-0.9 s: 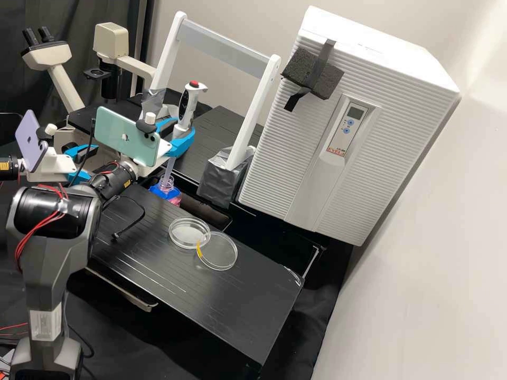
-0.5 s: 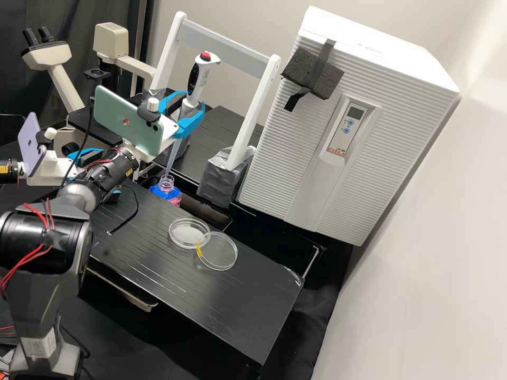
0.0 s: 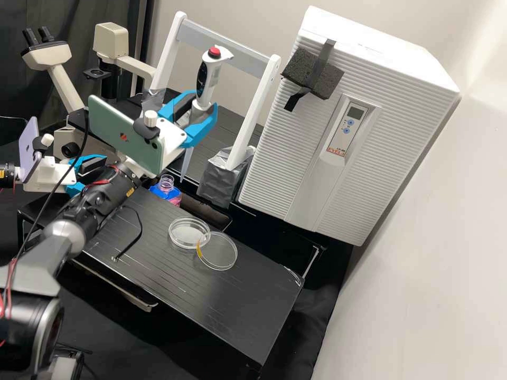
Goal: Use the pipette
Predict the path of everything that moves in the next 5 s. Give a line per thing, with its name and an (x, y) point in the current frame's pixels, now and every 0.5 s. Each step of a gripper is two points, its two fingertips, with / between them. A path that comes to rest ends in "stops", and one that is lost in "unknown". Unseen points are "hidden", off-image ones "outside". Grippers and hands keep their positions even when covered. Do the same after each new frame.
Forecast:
white pipette with red button: (201, 108) (205, 136) (202, 139) (201, 118) (200, 88) (201, 61) (200, 74) (202, 81) (203, 84) (203, 87) (203, 89)
robot's left gripper: (106, 201)/(96, 158) (108, 203)/(103, 158) (111, 208)/(108, 162) (109, 181)/(98, 139) (106, 126)/(93, 88) (105, 110)/(90, 80) (105, 103)/(92, 74) stops
robot's right gripper: (213, 109)/(193, 96) (216, 140)/(197, 127) (215, 142)/(196, 130) (211, 102)/(192, 94) (216, 64)/(196, 57) (211, 60)/(191, 54) (217, 65)/(198, 57) (214, 74)/(196, 66) (215, 76)/(197, 67) (217, 79)/(199, 71) (231, 89)/(185, 68)

